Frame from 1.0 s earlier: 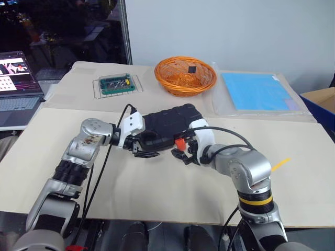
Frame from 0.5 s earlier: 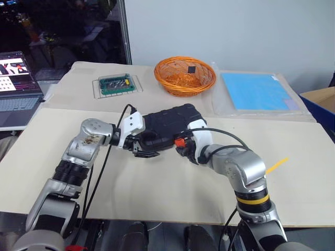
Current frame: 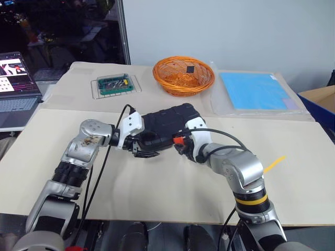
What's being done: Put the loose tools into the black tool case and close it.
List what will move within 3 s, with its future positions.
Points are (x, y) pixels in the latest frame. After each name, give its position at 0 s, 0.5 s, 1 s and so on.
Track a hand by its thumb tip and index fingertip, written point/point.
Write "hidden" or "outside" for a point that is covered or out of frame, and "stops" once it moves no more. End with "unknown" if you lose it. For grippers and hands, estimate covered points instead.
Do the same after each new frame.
black tool case: (169, 127) (169, 125) (171, 125) (169, 123) (167, 123) (166, 124) (162, 128)
right robot hand: (173, 135)/(175, 145) (173, 133)/(168, 146) (175, 134)/(178, 149) (174, 131)/(177, 150) (177, 132)/(181, 146) (178, 131)/(178, 147) (173, 134)/(172, 153)

